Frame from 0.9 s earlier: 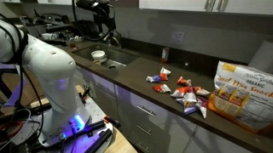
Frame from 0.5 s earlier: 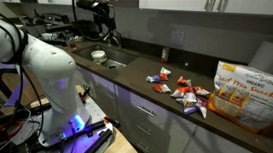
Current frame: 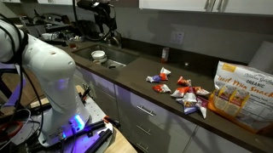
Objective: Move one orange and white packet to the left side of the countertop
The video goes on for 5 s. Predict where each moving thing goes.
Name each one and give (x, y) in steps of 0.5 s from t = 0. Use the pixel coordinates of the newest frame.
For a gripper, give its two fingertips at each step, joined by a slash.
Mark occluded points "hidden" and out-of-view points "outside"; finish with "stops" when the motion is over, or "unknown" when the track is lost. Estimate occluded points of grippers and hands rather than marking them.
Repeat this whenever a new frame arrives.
orange and white packet: (162, 88) (162, 88) (162, 88) (162, 88) (162, 88) (162, 88) (162, 88) (162, 88) (162, 88) (163, 85) (158, 73)
gripper: (113, 37)/(103, 33) (125, 40)/(116, 37) (130, 49)/(123, 46) (139, 57)/(132, 53) (148, 68)/(142, 62) (151, 78)/(147, 72) (157, 84)/(153, 78) (160, 87)/(157, 81) (163, 90)/(161, 86) (163, 86)/(162, 85) (158, 75)/(158, 74)

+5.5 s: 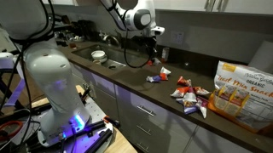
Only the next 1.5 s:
orange and white packet: (153, 62) (153, 65) (153, 69) (153, 72)

